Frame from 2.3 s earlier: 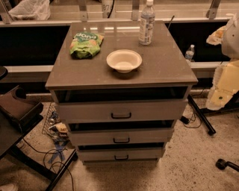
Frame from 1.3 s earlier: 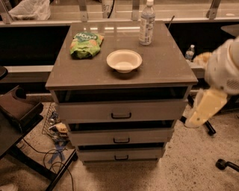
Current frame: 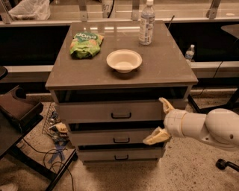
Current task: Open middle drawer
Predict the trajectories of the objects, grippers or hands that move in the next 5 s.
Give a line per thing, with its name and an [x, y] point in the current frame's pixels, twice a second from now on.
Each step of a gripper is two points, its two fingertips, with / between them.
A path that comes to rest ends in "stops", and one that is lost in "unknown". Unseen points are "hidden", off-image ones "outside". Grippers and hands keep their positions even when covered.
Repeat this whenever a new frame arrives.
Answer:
robot gripper: [160, 99]/[145, 142] [164, 103]/[149, 146] [168, 108]/[154, 151] [170, 113]/[158, 155] [169, 119]/[161, 161] [165, 122]/[159, 164] [159, 123]/[155, 163] [154, 123]/[152, 161] [151, 122]/[149, 158] [149, 122]/[149, 157] [149, 122]/[148, 156]

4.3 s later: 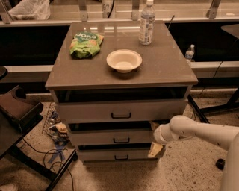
robot gripper: [150, 122]/[149, 157] [149, 122]/[148, 156] [147, 125]/[145, 151] [146, 126]/[145, 142] [146, 127]/[145, 139] stops

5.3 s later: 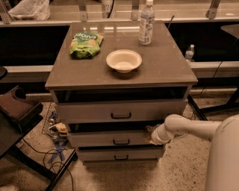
gray drawer with black handle: [121, 136] [121, 136] [121, 136] [121, 136] [121, 137] [121, 140] [121, 140] [121, 141] [121, 141] [121, 143] [121, 144]
robot gripper: [146, 127]/[145, 139] [146, 126]/[145, 153] [147, 123]/[147, 159] [146, 126]/[145, 152] [146, 128]/[145, 145] [146, 133]/[146, 145] [146, 133]/[146, 144] [148, 137]/[147, 145] [148, 139]/[148, 148] [149, 142]/[149, 151] [150, 146]/[150, 154]

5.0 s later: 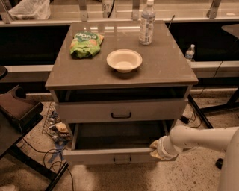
gray drawer with black handle: [121, 144] [121, 146] [122, 148] [122, 150] stops
robot gripper: [150, 146]/[150, 154] [151, 150]/[151, 159] [153, 154]/[153, 163] [154, 158]/[154, 167] [155, 162]/[155, 171] [155, 162]/[154, 172] [154, 162]/[153, 174] [160, 146]/[158, 187] [160, 147]/[158, 182] [159, 147]/[158, 162] [158, 144]/[157, 150]

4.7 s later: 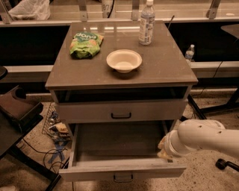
gray drawer with black handle: [122, 152] [122, 152] [122, 152] [122, 152] [122, 152] [122, 154] [122, 155] [122, 160] [122, 162] [122, 165] [122, 165]
robot gripper: [159, 147]/[158, 155] [157, 142]/[157, 147] [156, 143]/[156, 146] [156, 145]/[156, 149] [155, 147]/[155, 151] [155, 154]/[155, 158] [155, 161]/[155, 165] [155, 164]/[155, 168] [154, 173]/[154, 177] [153, 179]/[153, 184] [153, 179]/[153, 184]

